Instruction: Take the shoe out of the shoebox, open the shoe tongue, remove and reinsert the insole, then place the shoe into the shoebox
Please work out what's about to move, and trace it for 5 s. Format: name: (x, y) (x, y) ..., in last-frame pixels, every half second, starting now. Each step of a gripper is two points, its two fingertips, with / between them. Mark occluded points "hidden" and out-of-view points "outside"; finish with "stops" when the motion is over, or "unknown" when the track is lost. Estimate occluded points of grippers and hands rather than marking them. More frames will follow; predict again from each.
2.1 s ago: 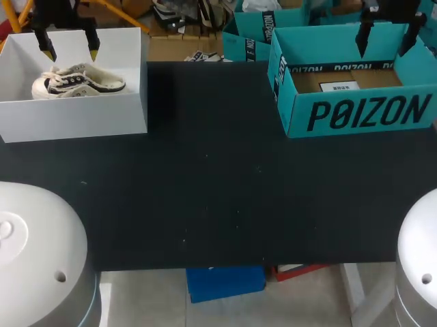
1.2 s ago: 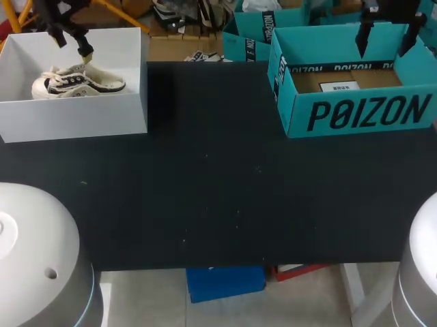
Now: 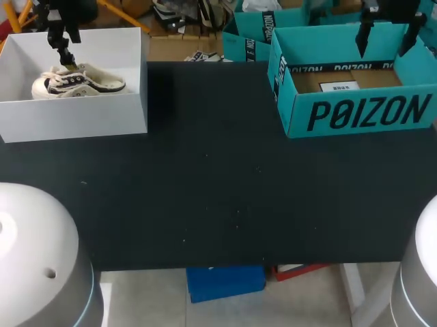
black and white canvas sneaker: (81, 103) (81, 103) (81, 103) (81, 103) (81, 103) (81, 103) (81, 102) (81, 89) (84, 64) (99, 51) (143, 82)
robot's left gripper: (79, 44)/(76, 68) (80, 59)/(77, 77) (80, 77)/(79, 87) (78, 88)/(78, 97) (80, 96)/(79, 105) (83, 104)/(82, 111) (86, 106)/(86, 106) (84, 87)/(84, 88) (85, 54)/(85, 55) (99, 39)/(99, 40) (146, 72)/(145, 73)

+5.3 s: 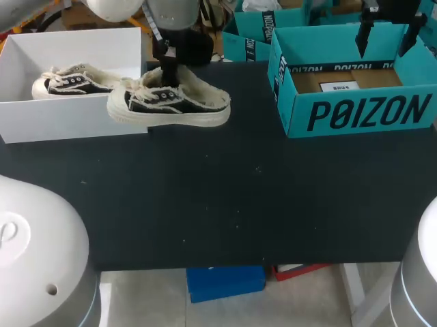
black and white canvas sneaker: (169, 102) (181, 123) (192, 145) (201, 163) stops
robot's left gripper: (173, 93)/(173, 94) (194, 125)/(194, 126) (201, 146)/(201, 147) (202, 154)/(202, 155) (202, 132)/(200, 148) (196, 94)/(191, 118) (182, 86)/(174, 110) (165, 80)/(158, 104) (152, 86)/(145, 112) (147, 93)/(139, 121) (146, 94)/(139, 122)

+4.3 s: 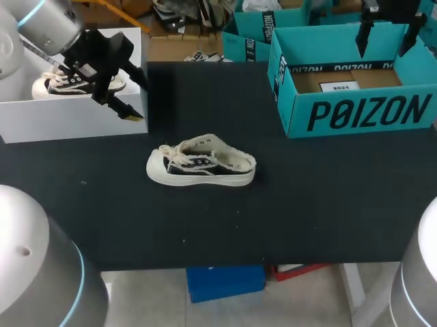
robot's right gripper: (362, 56)/(397, 55) (362, 56)/(397, 55) (353, 62)/(388, 57) (327, 106)/(356, 88) (337, 121)/(352, 93) (337, 127)/(350, 98) (322, 134)/(330, 106) (301, 146)/(303, 115) (292, 153)/(294, 122) (287, 155)/(288, 124) (267, 158)/(269, 128)

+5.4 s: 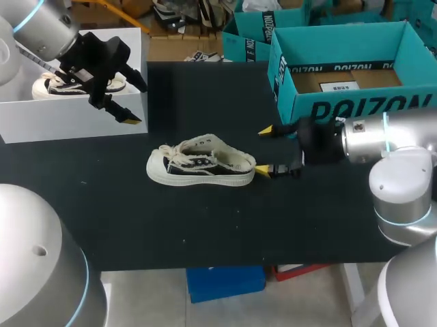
robot's left gripper: (146, 94)/(139, 122) (146, 94)/(139, 122) (146, 94)/(139, 122) (146, 94)/(139, 122) (146, 94)/(139, 122) (146, 94)/(139, 122) (146, 94)/(139, 122) (161, 104)/(162, 132) (168, 118)/(183, 143) (165, 117)/(180, 143) (166, 123)/(191, 140)
robot's right gripper: (253, 169)/(257, 140) (244, 173)/(245, 145) (235, 178)/(237, 151) (224, 183)/(226, 156) (222, 183)/(224, 156) (223, 184)/(225, 158) stops

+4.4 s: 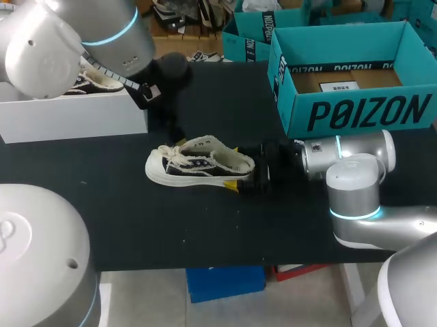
robot's left gripper: (168, 117)/(182, 142) (164, 120)/(188, 139) (180, 131)/(211, 146) (192, 137)/(224, 150) (192, 144)/(224, 157) (191, 149)/(222, 163) (203, 156)/(213, 160) (206, 151)/(206, 151) (192, 144)/(193, 144) (175, 142)/(176, 143) (164, 144)/(165, 144)

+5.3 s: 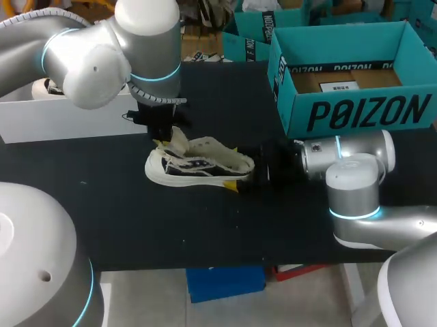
robot's left gripper: (161, 143)/(162, 143) (157, 150)/(158, 150) (153, 149)/(162, 150) (162, 123)/(190, 135) (195, 114)/(206, 128) (206, 131)/(206, 132) (204, 132)/(204, 132) (203, 145)/(203, 145) (203, 157)/(203, 157) (200, 169)/(200, 169) (202, 174)/(202, 174)

